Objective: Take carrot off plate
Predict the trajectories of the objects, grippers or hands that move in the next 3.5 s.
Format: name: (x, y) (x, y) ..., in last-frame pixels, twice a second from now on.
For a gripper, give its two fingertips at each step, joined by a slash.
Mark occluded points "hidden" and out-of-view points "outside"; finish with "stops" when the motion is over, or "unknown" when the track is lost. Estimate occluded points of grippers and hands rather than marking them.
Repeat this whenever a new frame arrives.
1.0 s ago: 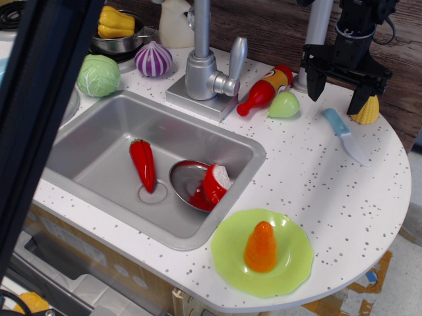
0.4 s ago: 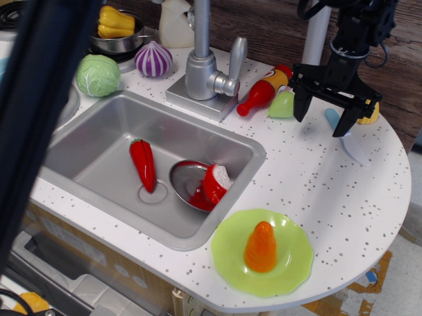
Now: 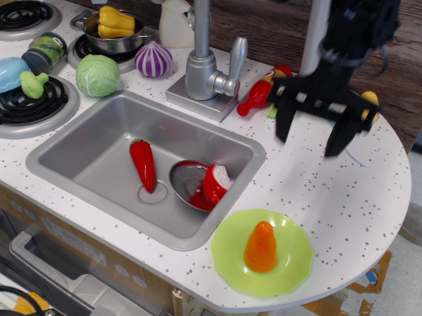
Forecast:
orange toy carrot: (261, 248) (261, 248) (261, 248) (260, 247) (255, 242) (255, 211) (268, 169) (277, 172)
black robot gripper: (282, 142)/(328, 157) (263, 204)/(317, 218) (248, 221)/(302, 240) (230, 237)/(278, 255) (241, 237)/(272, 248) (242, 205)/(271, 216) (255, 162)/(280, 174) (260, 160)/(295, 176)

